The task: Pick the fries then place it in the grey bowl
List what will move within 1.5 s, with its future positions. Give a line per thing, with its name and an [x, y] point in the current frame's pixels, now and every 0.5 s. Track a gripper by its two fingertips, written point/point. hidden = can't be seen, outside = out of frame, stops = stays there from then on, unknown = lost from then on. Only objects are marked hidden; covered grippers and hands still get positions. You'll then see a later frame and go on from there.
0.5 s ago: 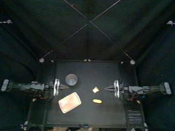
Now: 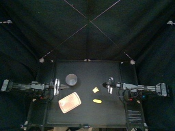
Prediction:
right gripper: [102, 85]/[102, 85] [99, 86]/[99, 87] [101, 85]/[99, 89] [97, 87]/[98, 93]

